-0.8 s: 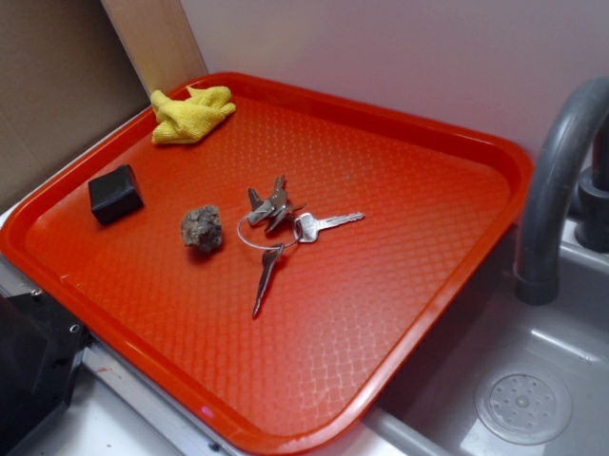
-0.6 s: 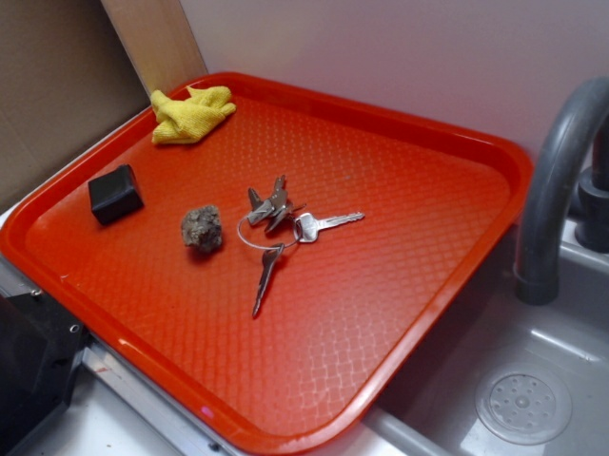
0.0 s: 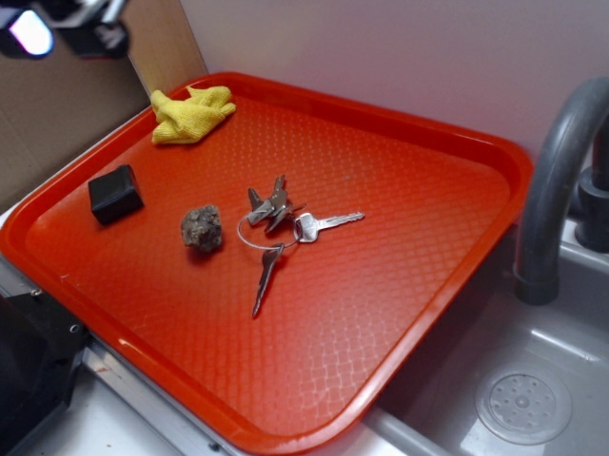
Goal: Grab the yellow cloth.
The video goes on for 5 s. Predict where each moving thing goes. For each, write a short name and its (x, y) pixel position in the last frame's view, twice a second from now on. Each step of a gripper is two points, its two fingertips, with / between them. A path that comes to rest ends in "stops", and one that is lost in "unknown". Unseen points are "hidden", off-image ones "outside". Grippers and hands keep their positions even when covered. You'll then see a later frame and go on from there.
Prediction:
yellow cloth: (189, 115) (189, 115) (189, 115) (190, 115) (191, 116) (191, 116) (191, 115) (191, 116) (192, 114) (188, 112) (184, 85)
robot's right gripper: (47, 48)/(110, 48) (99, 59)/(160, 49) (117, 67)/(176, 58) (167, 102)/(217, 96) (187, 117)/(213, 117) (175, 108)/(220, 109) (158, 93)/(212, 93) (168, 119)/(221, 120) (175, 115)/(220, 117) (182, 118)/(208, 119) (173, 91)/(193, 92)

